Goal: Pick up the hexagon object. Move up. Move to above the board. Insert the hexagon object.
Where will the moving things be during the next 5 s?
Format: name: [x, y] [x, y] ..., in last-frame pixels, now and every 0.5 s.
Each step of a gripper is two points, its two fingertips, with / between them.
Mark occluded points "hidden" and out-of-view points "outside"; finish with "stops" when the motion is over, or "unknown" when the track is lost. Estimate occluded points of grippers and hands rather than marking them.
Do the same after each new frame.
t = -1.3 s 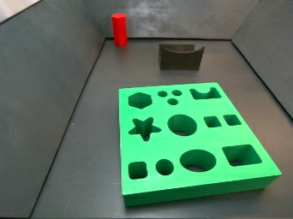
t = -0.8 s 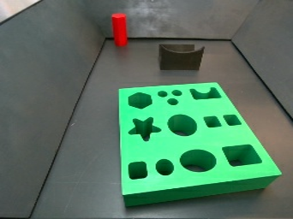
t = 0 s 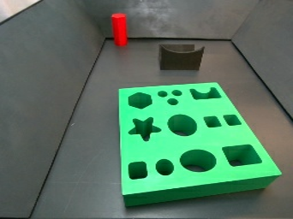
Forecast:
red hexagonal prism: [119, 30] [119, 30] [119, 30] [119, 30] [119, 30] [118, 30] [117, 29] [118, 28] [116, 16] [116, 6] [114, 2]
gripper: [140, 1]/outside [137, 8]/[113, 7] [134, 11]/[111, 10] [130, 16]/[107, 15] [130, 25]/[107, 25] [124, 27]/[114, 27] [123, 26]/[113, 26] [124, 24]/[114, 24] [122, 11]/[112, 11] outside outside

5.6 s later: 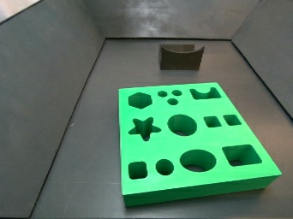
red hexagonal prism: hidden hidden hidden hidden hidden hidden [137, 0] [135, 3] [133, 9] [138, 23] [141, 39]
gripper: outside outside outside outside outside outside outside outside outside [153, 10]/[128, 10] [153, 33]/[131, 34]

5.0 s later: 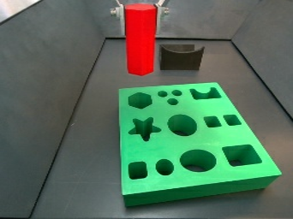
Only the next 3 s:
red hexagonal prism: [141, 39] [140, 55] [140, 69] [139, 75] [139, 78] [140, 78] [141, 80]
gripper: [153, 33]/[131, 34] [151, 50]/[130, 51] [151, 63]/[130, 64] [150, 71]/[131, 73] [149, 73]/[130, 75] [149, 73]/[130, 75] [152, 74]/[133, 76]

